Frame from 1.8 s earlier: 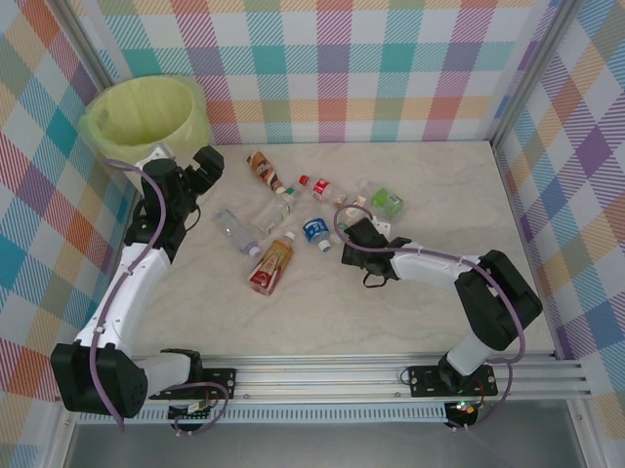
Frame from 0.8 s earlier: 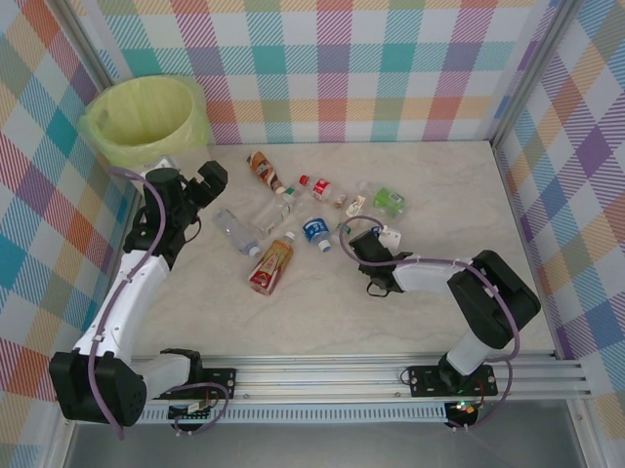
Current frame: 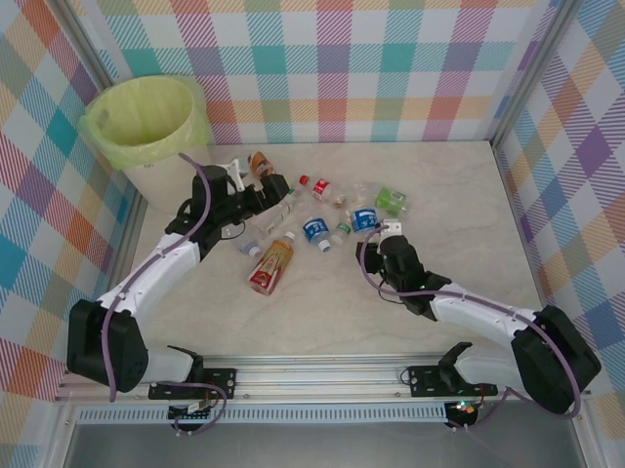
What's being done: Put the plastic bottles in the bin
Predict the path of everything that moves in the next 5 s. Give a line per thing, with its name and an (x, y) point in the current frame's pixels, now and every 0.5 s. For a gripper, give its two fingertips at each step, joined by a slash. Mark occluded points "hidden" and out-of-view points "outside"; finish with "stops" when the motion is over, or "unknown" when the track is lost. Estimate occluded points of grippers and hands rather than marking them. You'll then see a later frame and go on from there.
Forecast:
blue-label water bottle: (363, 214) (338, 214) (323, 214) (321, 214) (314, 214) (278, 171) (232, 127) (179, 94) hidden hidden hidden
robot's left gripper: (266, 197)/(288, 184) (306, 200)/(324, 189) (318, 198)/(335, 189) (321, 195)/(332, 189) (312, 198)/(325, 193) (267, 157)/(285, 154) (218, 100)/(242, 98) (144, 73)/(170, 68) (121, 61)/(150, 54) (140, 91)/(177, 81) (162, 104)/(200, 90)
robot's right gripper: (361, 243)/(369, 243) (339, 243)/(346, 241) (327, 244)/(333, 241) (322, 243)/(332, 240) (322, 250)/(345, 237) (340, 244)/(372, 235) (338, 243)/(370, 236) (339, 243)/(371, 236) (339, 242)/(372, 237) (340, 244)/(372, 238) (344, 236)/(377, 236)

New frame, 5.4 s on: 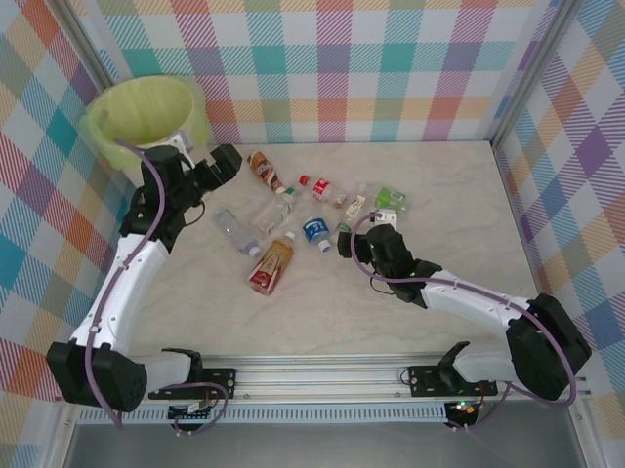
amber tea bottle with red label: (271, 265) (271, 265) (271, 265) (275, 265) (277, 264) (276, 263) (276, 253) (244, 180) (186, 103) (136, 68) hidden
robot's left gripper: (207, 170)/(234, 152) (232, 240)/(255, 221) (236, 275)/(259, 256) (249, 282)/(274, 270) (253, 288)/(284, 283) (248, 282)/(280, 283) (254, 275)/(276, 277) (252, 216)/(275, 215) (169, 132)/(195, 123) (134, 111)/(166, 91) (140, 142)/(175, 122)
robot's right gripper: (345, 234)/(379, 235) (346, 233)/(379, 235) (346, 235)/(380, 236) (344, 237)/(377, 236) (347, 238)/(380, 238) (348, 243)/(381, 242) (346, 240)/(379, 239) (341, 222)/(375, 221) (337, 215)/(370, 213) (352, 224)/(387, 223) (355, 228)/(389, 227)

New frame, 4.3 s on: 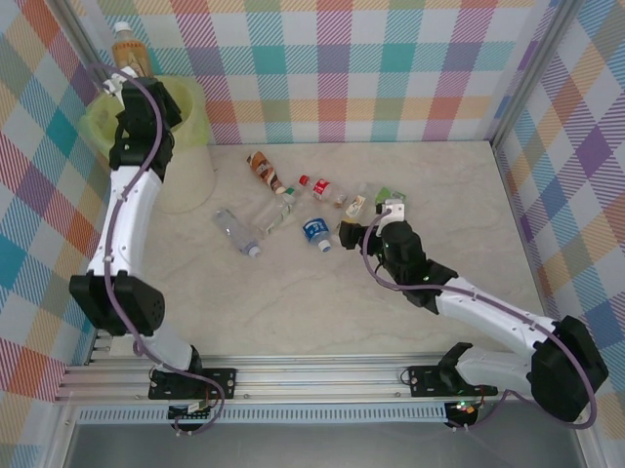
amber tea bottle with red label: (136, 68) hidden hidden hidden hidden (148, 156) (148, 156) (148, 156) (148, 156) (148, 156) hidden
clear bottle with white cap: (236, 232) (236, 232) (236, 232) (236, 232) (236, 232) (236, 230) (232, 221) (229, 211) (219, 191) (178, 132) (133, 99)
robot's left gripper: (136, 112)/(159, 98) (136, 120)/(171, 101) (143, 168)/(177, 145) (194, 231)/(221, 207) (213, 248)/(238, 225) (225, 248)/(249, 227) (228, 239)/(250, 224) (228, 237)/(244, 228) (220, 203)/(234, 195) (181, 139)/(194, 129) (133, 104)/(145, 91)
robot's right gripper: (347, 221)/(381, 219) (355, 227)/(390, 225) (350, 230)/(384, 227) (337, 222)/(371, 219) (335, 220)/(369, 217) (340, 220)/(374, 218) (341, 221)/(375, 219) (341, 221)/(375, 219) (341, 223)/(375, 221) (349, 222)/(384, 222) (360, 224)/(395, 226)

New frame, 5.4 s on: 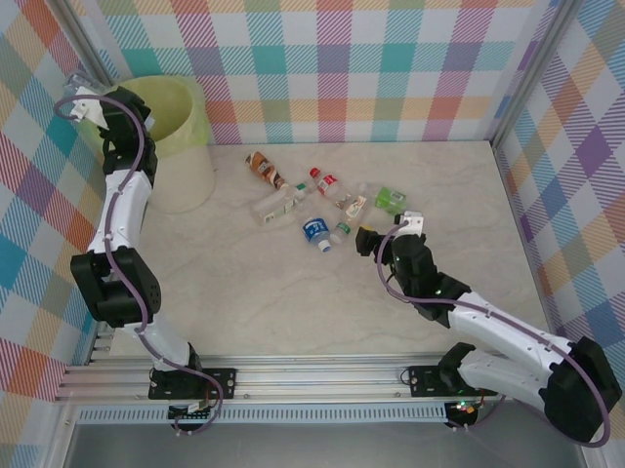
clear bottle with white cap: (107, 99) hidden hidden (161, 139) stops
cream-label bottle with green cap: (353, 211) (353, 211) (353, 211) (353, 211) (353, 211) (354, 211) (360, 212) (355, 213) (336, 209) (323, 207) (318, 207)
robot's left gripper: (108, 112)/(117, 95) (115, 118)/(134, 85) (151, 119)/(175, 91) (173, 203)/(191, 176) (172, 233)/(194, 208) (175, 237)/(197, 211) (195, 238)/(213, 212) (240, 228)/(259, 207) (288, 206)/(306, 190) (304, 205)/(324, 195) (311, 205)/(324, 201)
robot's right gripper: (365, 227)/(400, 230) (366, 230)/(401, 232) (351, 231)/(385, 234) (334, 225)/(362, 235) (335, 229)/(357, 240) (341, 232)/(356, 237) (350, 239)/(362, 242) (344, 241)/(355, 242) (327, 239)/(337, 237) (312, 234)/(320, 231) (313, 241)/(322, 237)

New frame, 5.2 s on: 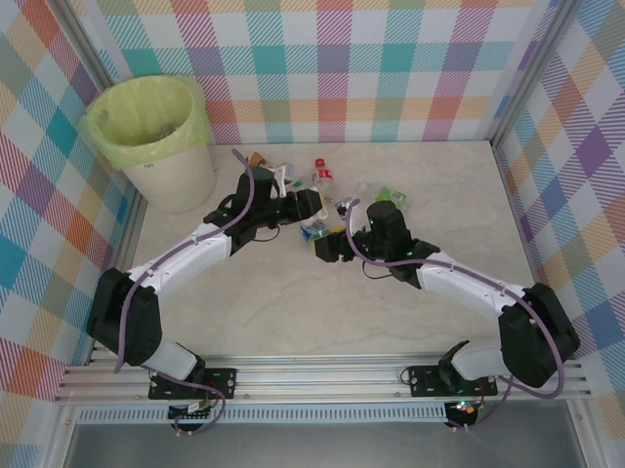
cream-label bottle with green cap: (316, 207) (290, 204) (257, 179) (206, 134) (153, 100) (143, 105) (159, 127) stops
robot's left gripper: (308, 205)/(321, 201) (284, 204)/(298, 199) (242, 179)/(257, 172) (190, 119)/(212, 113) (118, 96)/(140, 87) (113, 90)/(136, 79) (125, 93)/(156, 72) (165, 117)/(199, 100) (174, 174)/(200, 152) (175, 213)/(197, 189) (198, 226)/(216, 200)
robot's right gripper: (312, 244)/(326, 236) (326, 240)/(352, 225) (343, 229)/(376, 224) (345, 226)/(378, 224) (340, 225)/(372, 221) (341, 225)/(373, 222) (347, 229)/(378, 226) (334, 244)/(363, 238) (315, 245)/(336, 241) (312, 248)/(329, 245) (318, 252)/(328, 250)

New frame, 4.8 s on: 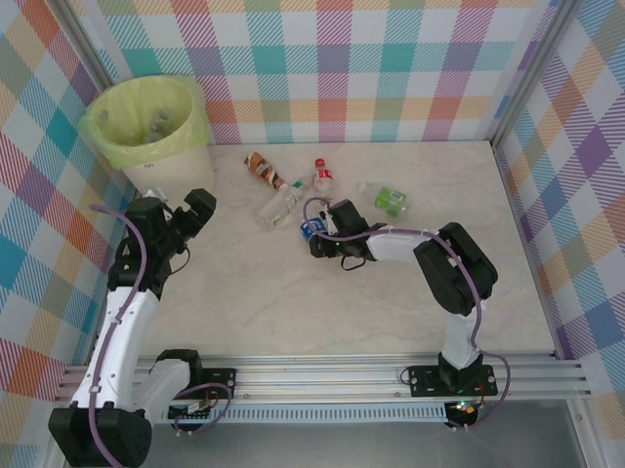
blue-label water bottle: (311, 226) (314, 222) (313, 218) (303, 216) (291, 203) (234, 145) (179, 90) hidden hidden hidden hidden
robot's left gripper: (188, 223)/(208, 198) (216, 228)/(233, 203) (264, 221)/(280, 200) (293, 205)/(310, 191) (291, 189)/(303, 183) (229, 126)/(247, 121) (132, 67)/(155, 58) (107, 77)/(147, 60) (127, 94)/(165, 77) (142, 119)/(177, 99) (217, 153)/(245, 135)
robot's right gripper: (313, 247)/(327, 245) (324, 252)/(331, 250) (318, 246)/(325, 243) (306, 245)/(313, 243) (308, 242)/(326, 233) (342, 212)/(374, 205) (347, 215)/(379, 214) (360, 204)/(390, 195) (377, 205)/(403, 194) (372, 212)/(395, 202) (379, 214)/(393, 210)

